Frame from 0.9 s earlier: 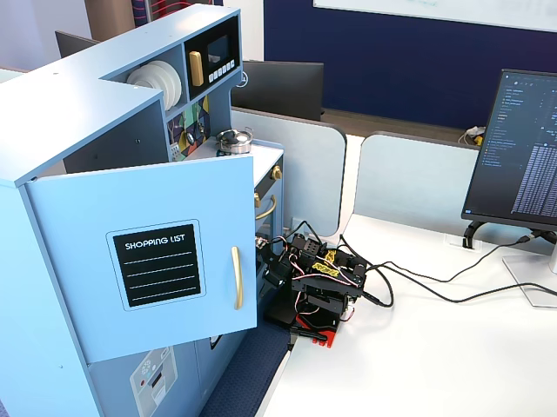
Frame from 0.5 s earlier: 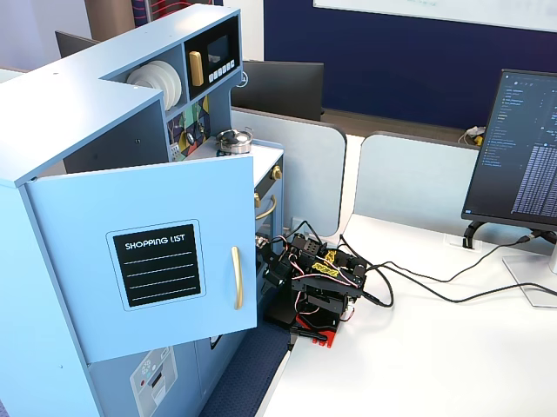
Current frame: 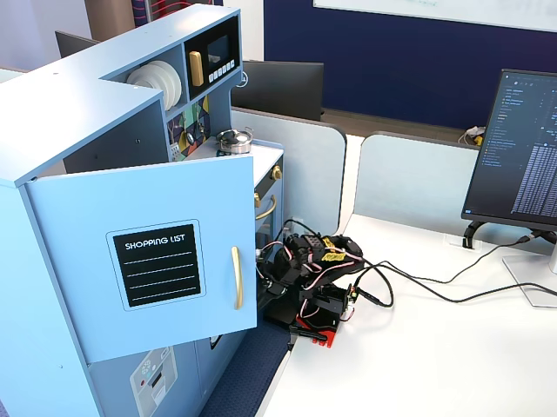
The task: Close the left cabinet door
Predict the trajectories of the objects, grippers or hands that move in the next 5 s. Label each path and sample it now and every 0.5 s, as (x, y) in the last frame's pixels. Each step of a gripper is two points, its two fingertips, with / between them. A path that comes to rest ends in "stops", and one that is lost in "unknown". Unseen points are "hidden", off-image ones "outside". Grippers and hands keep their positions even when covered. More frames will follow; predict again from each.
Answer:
blue cabinet door with shopping list: (153, 255) (153, 255) (153, 255) (153, 255) (136, 239) (121, 225) (112, 223) stops
black robot gripper: (249, 306)/(256, 313) (283, 327)/(293, 334) (284, 349)/(294, 357) (252, 362)/(264, 371) (205, 313)/(211, 324) (165, 271)/(168, 284) (168, 265)/(170, 277) (204, 270)/(207, 279) (238, 280)/(243, 287) (259, 287)/(264, 292) (259, 287)/(264, 292)

